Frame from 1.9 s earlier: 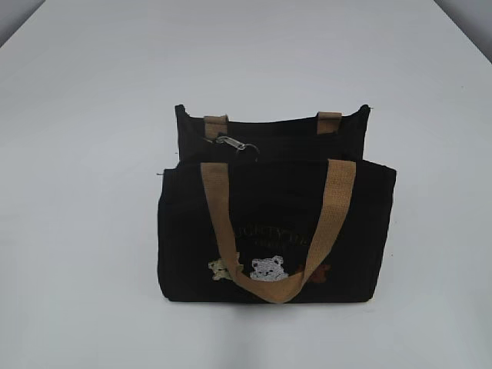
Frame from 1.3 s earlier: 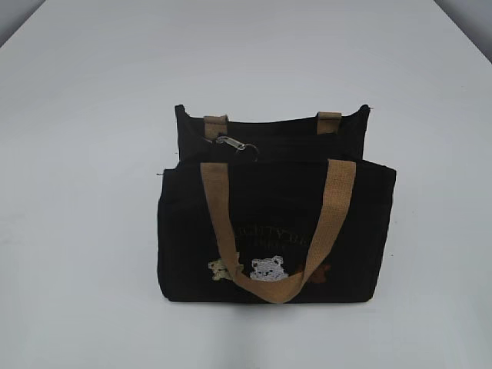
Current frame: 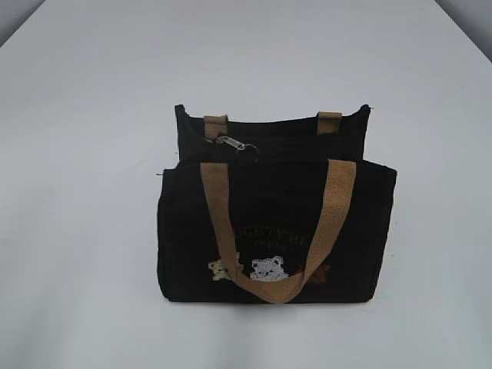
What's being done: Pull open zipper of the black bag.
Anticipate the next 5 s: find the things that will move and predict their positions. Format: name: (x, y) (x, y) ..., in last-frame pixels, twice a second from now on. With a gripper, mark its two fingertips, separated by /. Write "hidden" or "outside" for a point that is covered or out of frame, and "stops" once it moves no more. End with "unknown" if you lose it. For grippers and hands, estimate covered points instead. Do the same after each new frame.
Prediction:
robot's left gripper: outside (47, 142)/(66, 117) (169, 133)/(194, 111) (203, 142)/(224, 130) (211, 135)/(213, 134) (212, 137)/(214, 136) (212, 137)/(214, 136) (219, 134)/(221, 133) (224, 135)/(225, 134) (222, 140)/(224, 139) (217, 141)/(219, 140)
robot's right gripper: outside outside (430, 177)/(471, 145) (307, 115)/(335, 83) (236, 131)/(252, 103) (229, 145)/(242, 120) (239, 151)/(247, 134) (259, 135)/(260, 132) (264, 133)/(265, 130) (260, 136)/(261, 132) (256, 147)/(259, 140)

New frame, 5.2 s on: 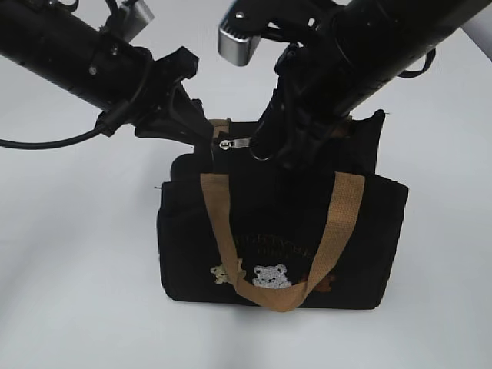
robot's left gripper: (213, 140)/(215, 139) (213, 140)/(215, 140) (223, 138)/(224, 137) (212, 141)/(214, 141) (212, 141)/(213, 140) (203, 137)/(212, 133) (55, 94)/(80, 97) outside stops
robot's right gripper: (256, 149)/(260, 139) (261, 150)/(261, 149) (291, 133)/(291, 133) (345, 137)/(345, 137) (449, 130)/(449, 130) (448, 149)/(475, 137) (490, 245)/outside outside stops

